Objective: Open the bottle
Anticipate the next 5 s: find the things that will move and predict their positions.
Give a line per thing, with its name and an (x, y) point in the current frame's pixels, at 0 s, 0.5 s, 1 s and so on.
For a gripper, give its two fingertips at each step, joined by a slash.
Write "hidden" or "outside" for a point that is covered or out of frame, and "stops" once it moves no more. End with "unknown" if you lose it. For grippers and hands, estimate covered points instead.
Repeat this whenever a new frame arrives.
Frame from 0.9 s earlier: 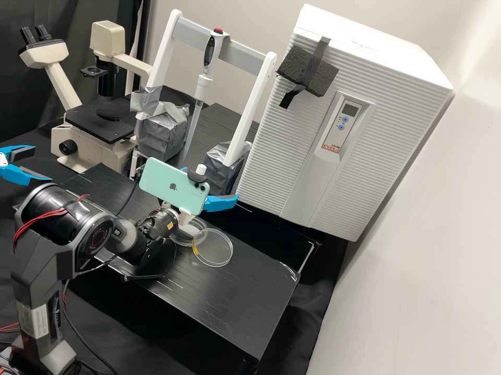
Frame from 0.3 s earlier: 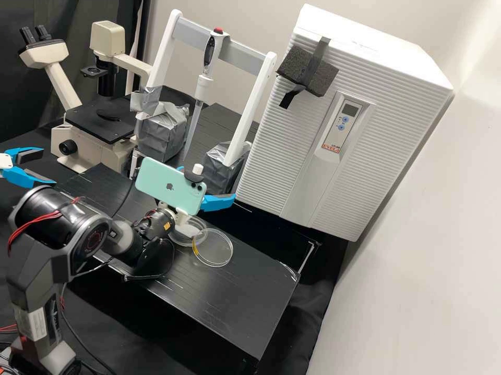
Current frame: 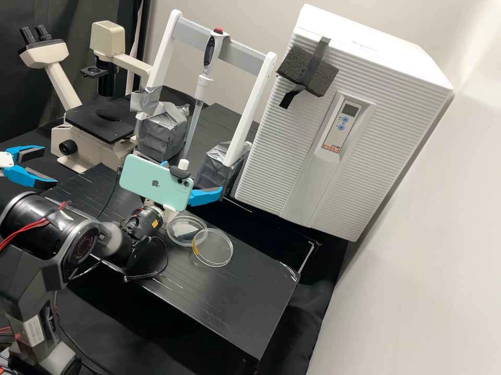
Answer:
robot's left gripper: (49, 182)/(38, 150) (51, 179)/(40, 147) (50, 180)/(39, 147) (51, 182)/(40, 150) (51, 182)/(41, 151) (51, 181)/(39, 150) (51, 179)/(38, 148) (51, 178)/(37, 149) (50, 174)/(34, 144) (50, 174)/(35, 143) (52, 172)/(28, 135)
robot's right gripper: (223, 193)/(157, 161) (203, 188)/(134, 162) (183, 172)/(166, 165) (185, 176)/(168, 169) (184, 175)/(167, 169) (181, 174)/(164, 168) (180, 174)/(163, 168) (182, 162)/(164, 155) (173, 173)/(154, 165) (178, 188)/(100, 167) (171, 177)/(90, 161)

